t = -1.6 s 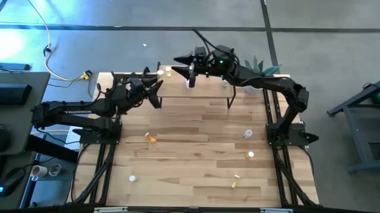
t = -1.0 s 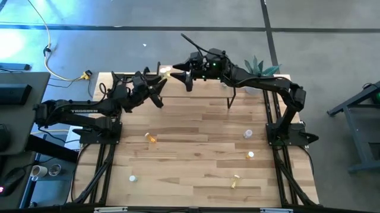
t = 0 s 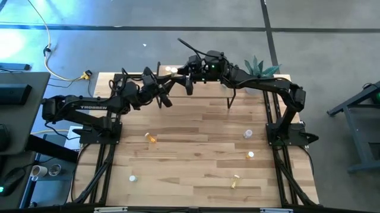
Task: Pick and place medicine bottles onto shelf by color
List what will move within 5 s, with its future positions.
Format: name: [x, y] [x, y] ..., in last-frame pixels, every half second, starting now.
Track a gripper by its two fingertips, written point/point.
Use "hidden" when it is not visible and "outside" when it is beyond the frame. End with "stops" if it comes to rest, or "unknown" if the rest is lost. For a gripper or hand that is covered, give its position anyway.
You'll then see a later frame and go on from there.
yellow medicine bottle with white cap: [173, 73] [174, 73] [174, 73] [176, 78] [182, 95] [184, 107] [185, 116] [186, 125] [186, 130] [186, 134] [186, 135]
robot's left gripper: [175, 75]/[177, 78] [175, 75]/[177, 78] [176, 77]/[178, 81] [174, 85]/[178, 92] [168, 94]/[170, 101] [170, 102]/[171, 109] [176, 113]/[177, 117] [181, 120]/[182, 124] [182, 125]/[183, 130] [182, 130]/[182, 134] [184, 131]/[184, 135]
robot's right gripper: [170, 78]/[172, 72] [171, 76]/[172, 73] [171, 77]/[172, 74] [172, 79]/[173, 76] [181, 99]/[181, 96] [183, 113]/[183, 111] [184, 125]/[184, 123] [185, 128]/[184, 125] [185, 134]/[185, 132] [184, 138]/[184, 135] [184, 139]/[184, 137]

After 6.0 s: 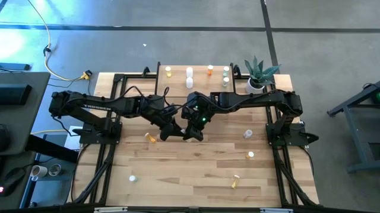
yellow medicine bottle with white cap: [186, 135] [186, 135] [183, 130] [180, 122] [170, 95] [160, 75] [164, 70] hidden hidden hidden hidden
robot's left gripper: [184, 133]/[184, 135] [183, 133]/[184, 135] [181, 128]/[182, 131] [178, 120]/[179, 122] [168, 95]/[170, 97] [157, 74]/[160, 77] [162, 74]/[164, 77] [165, 78]/[168, 81] stops
robot's right gripper: [184, 139]/[184, 137] [184, 138]/[184, 133] [188, 131]/[188, 127] [189, 112]/[190, 108] [191, 98]/[192, 95] [193, 88]/[195, 85] [193, 86]/[196, 83] stops

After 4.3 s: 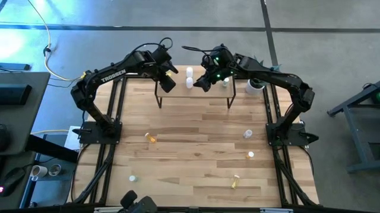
robot's left gripper: [165, 80]/[168, 83] [166, 80]/[168, 83] [165, 78]/[169, 82] [165, 77]/[169, 81] [167, 73]/[171, 78] [165, 64]/[169, 70] [162, 79]/[166, 84] [163, 92]/[165, 98] [166, 94]/[168, 100] stops
robot's right gripper: [194, 85]/[197, 82] [194, 85]/[197, 82] [194, 85]/[197, 82] [194, 85]/[197, 82] [194, 85]/[197, 82] [194, 85]/[197, 82] [193, 89]/[196, 85] [202, 84]/[206, 80] [223, 98]/[227, 93] [233, 123]/[238, 118] [245, 140]/[250, 135]

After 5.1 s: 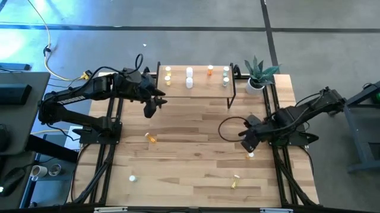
orange medicine bottle with white cap: [249, 155] hidden hidden hidden hidden hidden hidden hidden hidden hidden [210, 101]
robot's left gripper: [165, 95]/[167, 102] [165, 101]/[166, 107] [165, 105]/[166, 111] [165, 105]/[166, 111] [165, 105]/[165, 112] [165, 105]/[165, 112] [165, 105]/[165, 112] [165, 105]/[165, 112] [165, 105]/[165, 111] [163, 96]/[165, 102] [160, 85]/[163, 90]
robot's right gripper: [246, 142]/[251, 137] [249, 151]/[254, 145] [251, 151]/[256, 145] [251, 155]/[255, 150] [249, 154]/[254, 149] [249, 157]/[254, 152] [248, 156]/[253, 151] [249, 156]/[253, 153] [248, 159]/[252, 156] [230, 149]/[233, 146] [213, 112]/[216, 110]

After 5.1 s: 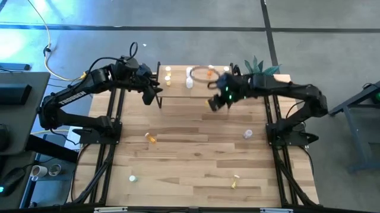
robot's right gripper: [212, 103]/[215, 101] [211, 69]/[214, 67] [213, 75]/[216, 71] [210, 83]/[212, 79] [210, 81]/[211, 77] [210, 83]/[212, 80] [210, 84]/[211, 80] [210, 84]/[211, 80] [210, 84]/[212, 78] stops

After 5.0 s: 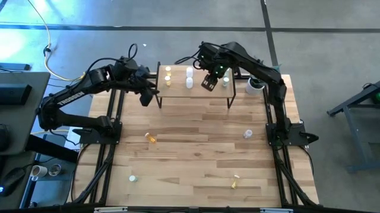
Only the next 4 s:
robot's right gripper: [209, 82]/[213, 77] [215, 88]/[219, 82] [228, 108]/[234, 104] [239, 119]/[245, 118] [246, 127]/[253, 125] [250, 127]/[256, 126] [246, 128]/[254, 128] [245, 130]/[253, 131] [245, 130]/[254, 132]

